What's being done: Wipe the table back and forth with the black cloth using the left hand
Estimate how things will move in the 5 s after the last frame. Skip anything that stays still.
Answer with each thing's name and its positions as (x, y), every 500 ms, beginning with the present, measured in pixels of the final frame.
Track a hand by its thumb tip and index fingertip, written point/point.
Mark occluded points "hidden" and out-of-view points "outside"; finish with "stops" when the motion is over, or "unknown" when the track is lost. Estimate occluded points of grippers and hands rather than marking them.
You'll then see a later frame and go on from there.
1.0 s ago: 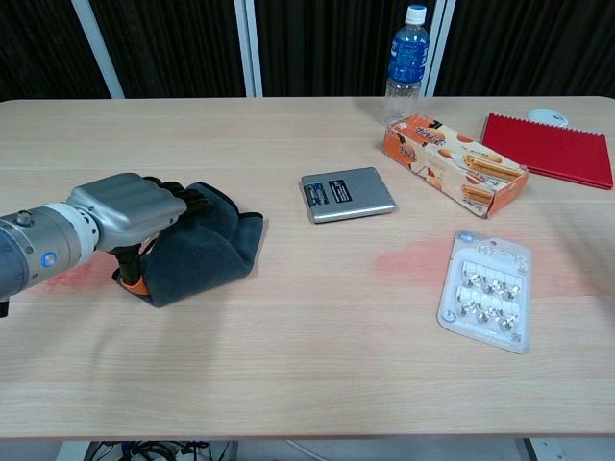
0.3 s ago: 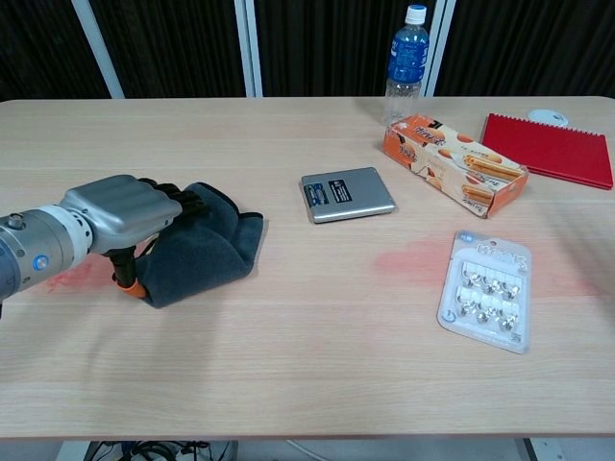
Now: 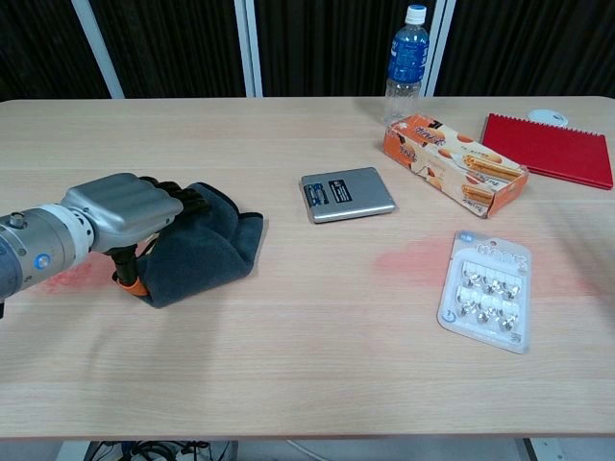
black cloth with yellow lining: (195, 247) (193, 248) (199, 244) (145, 233) (62, 222) (43, 230) (111, 237) (173, 245) (121, 238) (67, 238) (93, 254)
left robot hand: (146, 295)/(209, 206) (147, 293)/(209, 222) (160, 267)/(189, 240) (103, 253)/(131, 229) (18, 241)/(47, 218) (2, 248)/(31, 225) (73, 259)/(102, 236) (148, 269)/(176, 241) (75, 261)/(103, 236) (12, 261)/(41, 236) (58, 287)/(92, 261)

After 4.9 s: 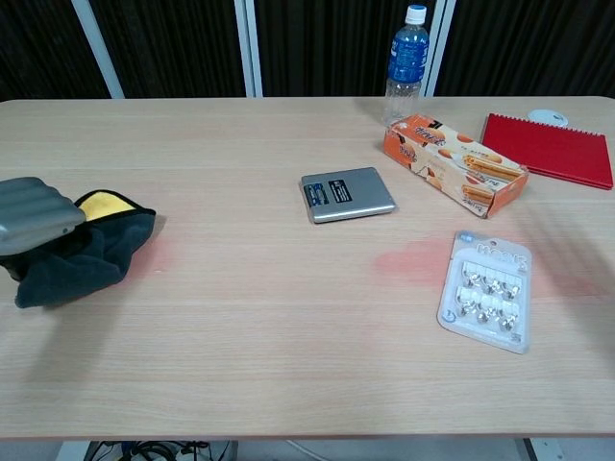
black cloth with yellow lining: (82, 250) (132, 262) (150, 237) (108, 206) (78, 208) (88, 237) (110, 251) (163, 256) (98, 244) (49, 238) (112, 241)
left robot hand: (43, 282)/(75, 257) (110, 290)/(146, 261) (138, 243)/(170, 216) (75, 200)/(103, 175) (38, 206)/(66, 182) (58, 267)/(91, 241) (77, 291)/(114, 263) (130, 297)/(166, 269) (63, 283)/(97, 256) (13, 272)/(45, 247) (91, 268)/(123, 242)

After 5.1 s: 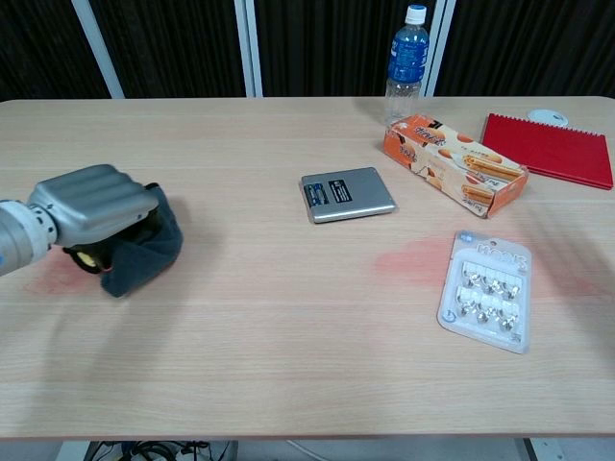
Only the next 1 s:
black cloth with yellow lining: (130, 242) (254, 196) (237, 264)
left robot hand: (112, 268)/(145, 241) (222, 207)/(253, 176) (161, 228)/(226, 127)

